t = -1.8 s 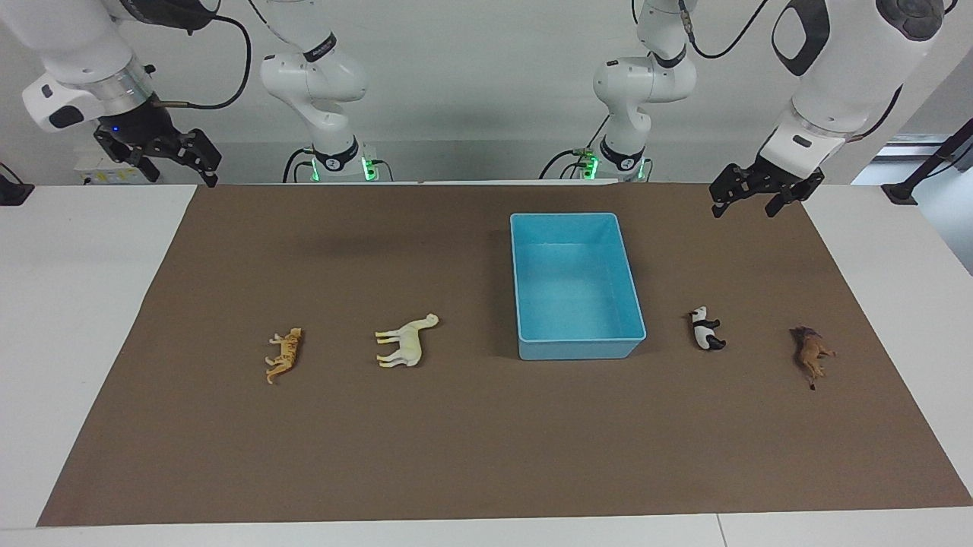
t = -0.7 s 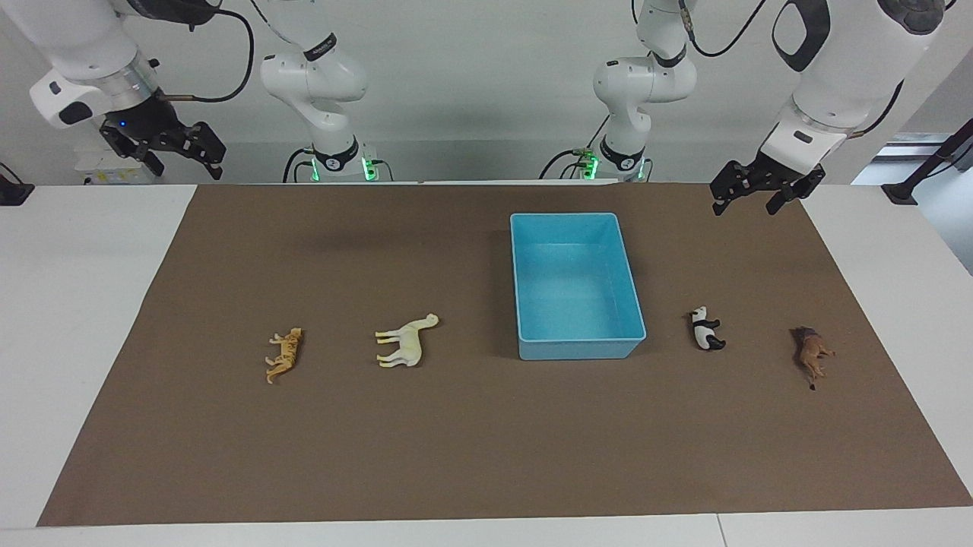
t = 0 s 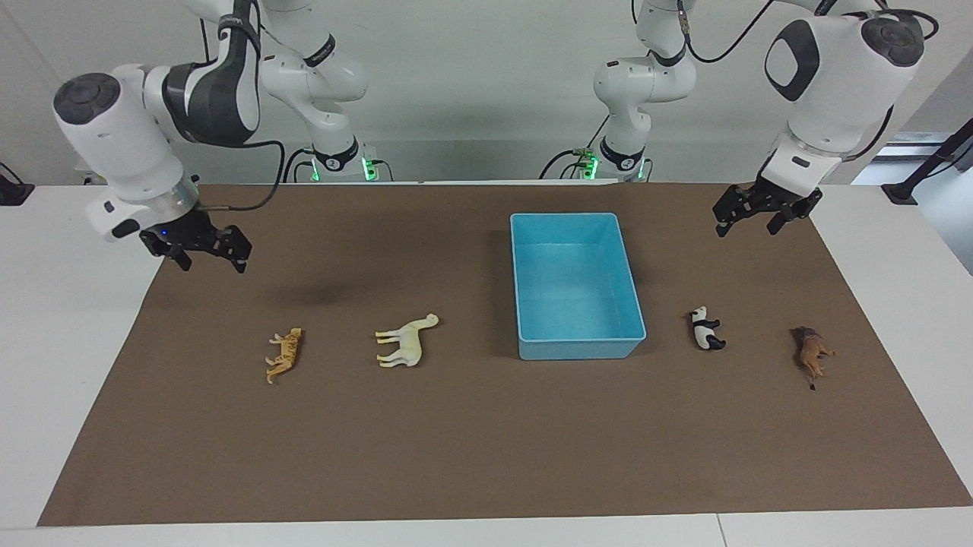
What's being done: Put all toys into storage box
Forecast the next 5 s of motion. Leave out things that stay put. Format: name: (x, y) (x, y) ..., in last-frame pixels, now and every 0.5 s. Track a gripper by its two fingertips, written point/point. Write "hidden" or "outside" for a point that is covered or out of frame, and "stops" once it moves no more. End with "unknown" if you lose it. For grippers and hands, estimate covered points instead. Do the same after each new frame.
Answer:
orange toy tiger: (284, 354) (284, 354) (284, 354) (284, 354) (284, 354) (277, 355) (260, 333) (322, 287) (506, 276) (593, 305) (602, 314)
toy panda: (705, 330) (705, 330) (705, 330) (705, 329) (711, 324) (684, 296) (587, 289) (559, 299) stops
robot's left gripper: (725, 232)/(773, 229) (725, 299)/(769, 295) (706, 341)/(747, 337) (703, 345)/(730, 343) (706, 341)/(728, 340) (695, 309)/(719, 304) (577, 300)/(602, 291) (640, 297)/(683, 288) (796, 324)/(844, 324) (816, 354)/(863, 354) (818, 363)/(866, 365)
robot's right gripper: (189, 268)/(240, 270) (234, 332)/(281, 334) (251, 355)/(295, 359) (259, 355)/(302, 358) (265, 353)/(305, 355) (278, 358)/(293, 359) (251, 342)/(268, 343) (307, 271)/(326, 273) (534, 278)/(551, 277) (590, 306)/(611, 307) (505, 287)/(553, 301)

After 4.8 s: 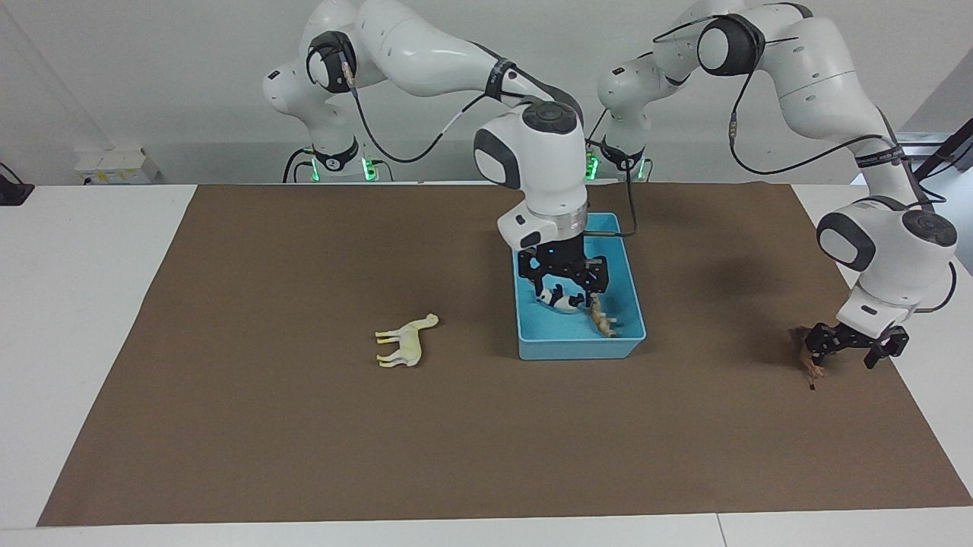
cream toy horse: (407, 342) (407, 342) (407, 342) (407, 342) (407, 342) (405, 341) (403, 307) (484, 269) (569, 262) (589, 304) (585, 315)
brown toy lion: (812, 352) (814, 353) (816, 353) (808, 343) (756, 312) (612, 277) (585, 280) stops
robot's left gripper: (824, 361)/(873, 363) (807, 361)/(854, 363) (806, 360)/(844, 363) (805, 362)/(822, 361) (756, 325)/(771, 320) (600, 290)/(612, 281) (586, 291)/(607, 276) (666, 274)/(704, 258) (719, 216)/(766, 211) stops
robot's right gripper: (543, 295)/(588, 304) (411, 307)/(461, 320) (382, 353)/(427, 355) (376, 353)/(420, 355) (387, 356)/(429, 357) (395, 356)/(417, 357) (394, 327)/(419, 329) (460, 260)/(487, 262) (570, 273)/(596, 273) (583, 304)/(621, 304) (514, 288)/(566, 294)

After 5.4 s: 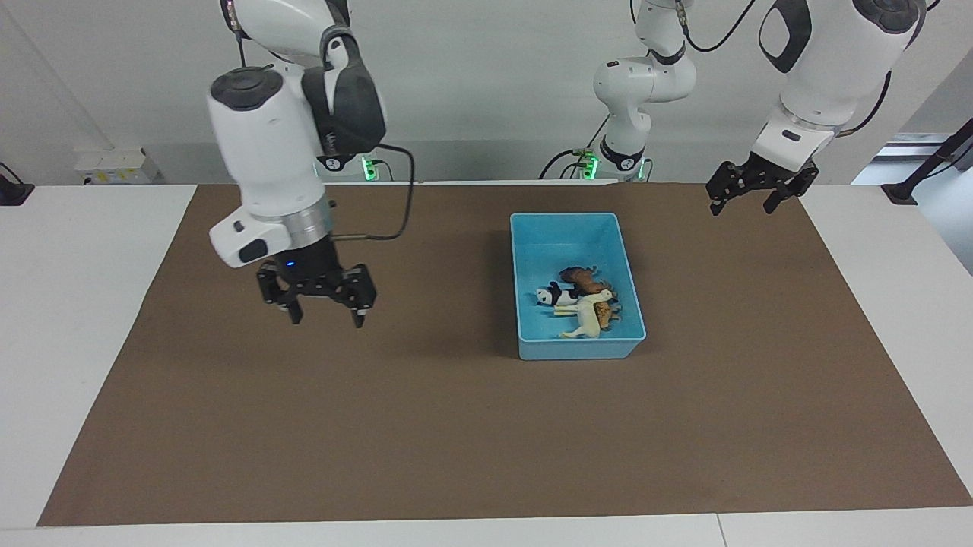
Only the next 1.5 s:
robot's right gripper: (300, 320)/(357, 324) (181, 280)/(236, 283) (139, 182)/(195, 182) (137, 174)/(195, 175)

